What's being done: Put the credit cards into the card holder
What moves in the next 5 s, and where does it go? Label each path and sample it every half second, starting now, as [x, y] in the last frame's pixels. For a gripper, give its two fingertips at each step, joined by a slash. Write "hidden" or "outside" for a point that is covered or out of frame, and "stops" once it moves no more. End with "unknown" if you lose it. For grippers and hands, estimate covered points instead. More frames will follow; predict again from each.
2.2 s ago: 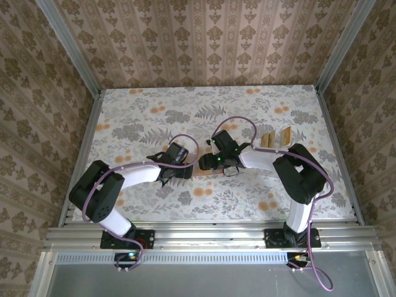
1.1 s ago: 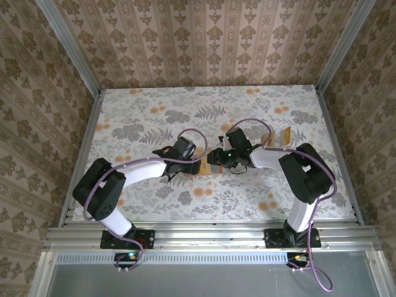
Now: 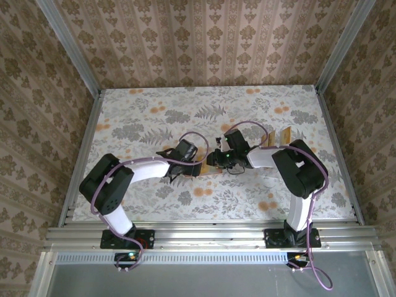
gold credit card: [207, 163] [209, 161] [214, 155] [213, 155] [212, 156] [212, 157] [210, 159] [209, 161] [210, 159] [212, 157] [214, 157]
robot's right gripper: [206, 162]/[208, 163] [206, 162]/[206, 162] [215, 154]/[215, 154] [213, 154]/[213, 154] [212, 155]/[212, 155] [212, 155]/[212, 155] [211, 158]/[211, 158] [209, 159]/[209, 159] [212, 155]/[212, 155] [214, 156]/[214, 156] [216, 156]/[216, 156]

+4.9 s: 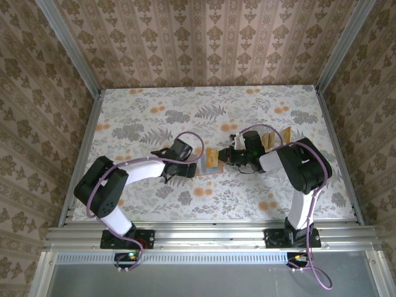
gold credit card: [214, 157] [212, 156] [211, 157] [210, 159] [209, 161] stops
robot's right gripper: [216, 156]/[216, 156] [213, 155]/[213, 155] [212, 156]/[212, 156] [211, 157]/[211, 157] [210, 159]/[210, 159] stops

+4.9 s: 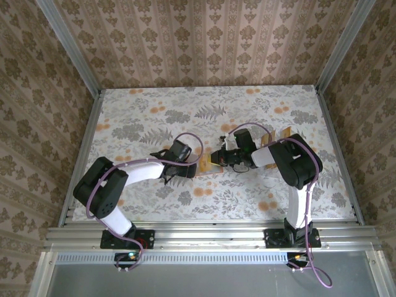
robot's left gripper: [171, 165]/[190, 169] [171, 165]/[190, 169] [171, 165]/[190, 169] [171, 165]/[190, 169] [171, 165]/[190, 169] [171, 165]/[190, 169] [171, 165]/[190, 169] [171, 165]/[190, 169] [165, 163]/[185, 166] [161, 166]/[181, 168] [161, 166]/[181, 168]

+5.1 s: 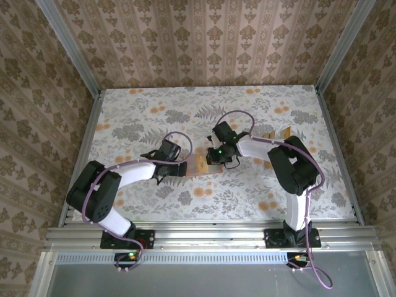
gold credit card: [203, 164] [200, 164] [196, 165] [194, 166] [194, 166] [192, 167] [190, 167] stops
robot's left gripper: [161, 166]/[181, 168] [161, 166]/[181, 168] [161, 165]/[181, 168] [158, 164]/[178, 166] [158, 164]/[178, 165] [158, 164]/[178, 165] [158, 164]/[178, 165] [158, 164]/[178, 165] [152, 155]/[173, 156] [159, 159]/[179, 160] [164, 162]/[184, 164]
robot's right gripper: [208, 162]/[208, 162] [206, 163]/[206, 163] [200, 162]/[200, 162] [200, 160]/[200, 160] [200, 161]/[200, 161] [200, 163]/[200, 163] [197, 164]/[197, 164] [196, 164]/[196, 164] [201, 152]/[208, 152] [207, 163]/[218, 162] [205, 158]/[215, 158]

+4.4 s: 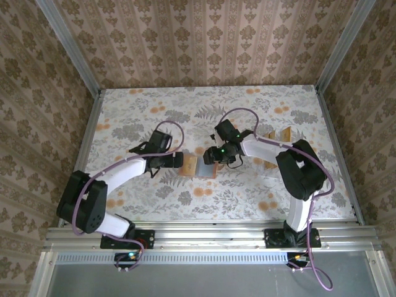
robot's left gripper: [158, 158]/[178, 159] [163, 162]/[184, 164] [164, 161]/[184, 163] [164, 160]/[184, 163] [167, 161]/[187, 164] [173, 161]/[193, 165] [176, 159]/[196, 164] [177, 159]/[197, 164] [174, 167]/[194, 173] [179, 166]/[198, 172] [179, 166]/[197, 173]
robot's right gripper: [206, 161]/[217, 161] [206, 159]/[216, 159] [205, 169]/[214, 169] [216, 163]/[224, 164] [206, 153]/[215, 154] [204, 160]/[212, 160] [202, 161]/[210, 161] [201, 161]/[209, 162] stops

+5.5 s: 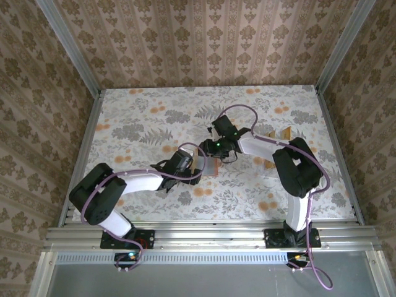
gold credit card: [265, 141] [265, 141] [265, 141] [265, 141] [265, 141] hidden [265, 141] [265, 141] [265, 141] [263, 135] [257, 129]
robot's left gripper: [178, 166]/[197, 173] [178, 166]/[196, 173] [169, 160]/[190, 164] [157, 162]/[178, 163] [162, 165]/[182, 167] [171, 161]/[190, 163] [173, 160]/[192, 162] stops
robot's right gripper: [200, 154]/[209, 155] [200, 159]/[209, 161] [188, 156]/[197, 157] [180, 161]/[189, 162] [192, 146]/[202, 147] [251, 145]/[262, 146] [260, 140]/[268, 140] [263, 139]/[270, 139] [263, 142]/[267, 142] [264, 140]/[264, 140] [262, 128]/[262, 128]

